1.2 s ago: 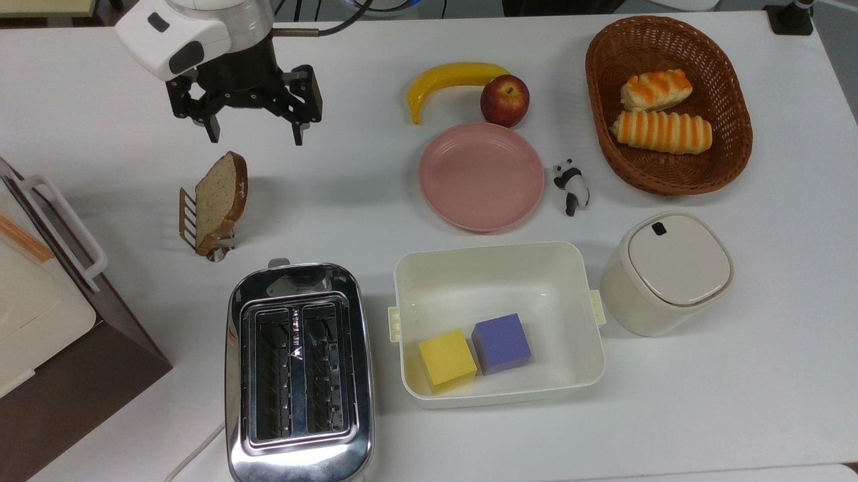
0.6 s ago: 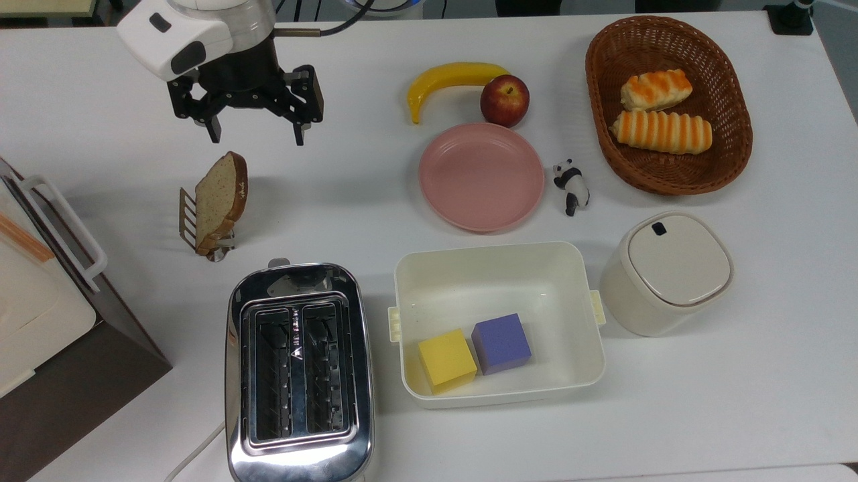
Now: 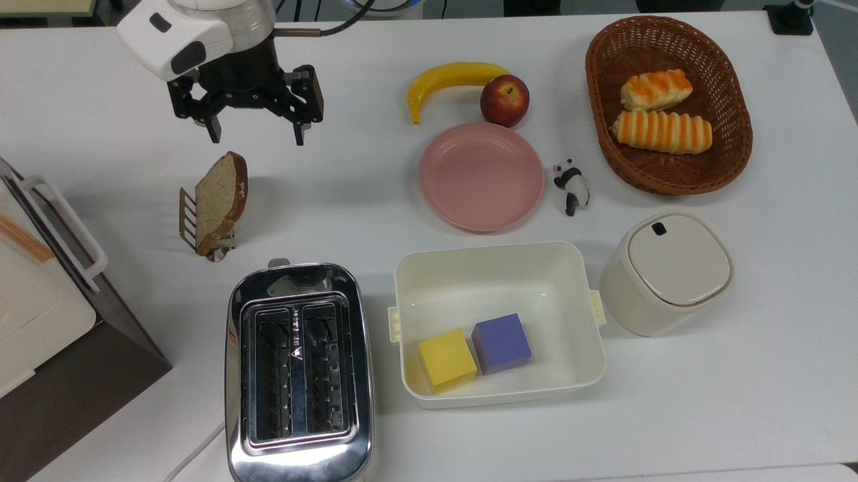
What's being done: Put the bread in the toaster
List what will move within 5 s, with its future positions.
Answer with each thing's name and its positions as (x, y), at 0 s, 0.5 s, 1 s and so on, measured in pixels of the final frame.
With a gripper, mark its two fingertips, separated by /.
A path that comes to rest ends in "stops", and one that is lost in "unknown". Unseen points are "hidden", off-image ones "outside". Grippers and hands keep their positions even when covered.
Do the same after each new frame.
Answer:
slice of bread: (221, 204) (221, 204) (221, 204) (221, 204) (221, 204) (216, 203) (204, 203) (200, 213) (230, 269) (235, 314) (275, 329)
gripper: (221, 137)/(297, 139) (210, 134)/(287, 138) (188, 128)/(265, 139) (205, 165)/(274, 172) (217, 182)/(258, 186) (232, 185)/(239, 186) (202, 175)/(208, 176) (210, 172)/(216, 172) (241, 221)/(247, 222) (252, 257)/(259, 258) (289, 266)/(296, 266)

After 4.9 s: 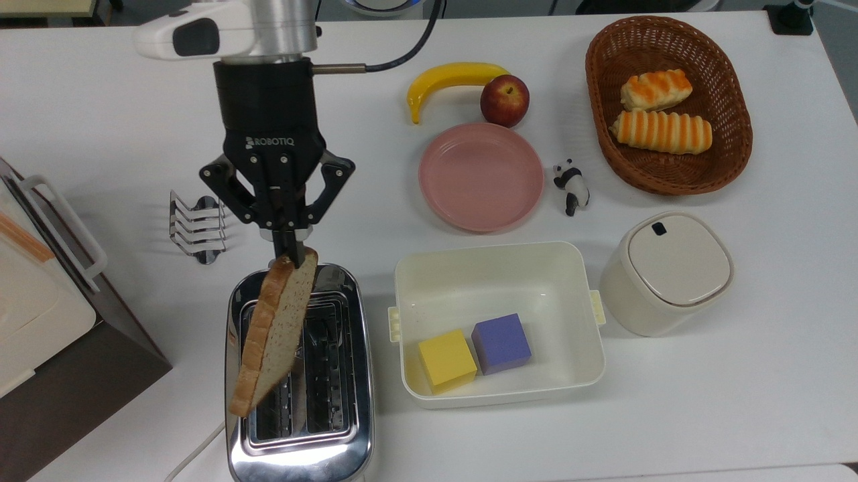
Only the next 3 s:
slice of bread: (273, 331) (278, 322) (279, 311) (267, 355) (260, 377) stops
gripper: (285, 265)/(293, 265) (300, 268)/(307, 268) (305, 253)/(312, 253) (253, 246)/(300, 247) (248, 245)/(298, 246) (234, 219)/(304, 221) (233, 175)/(310, 178)

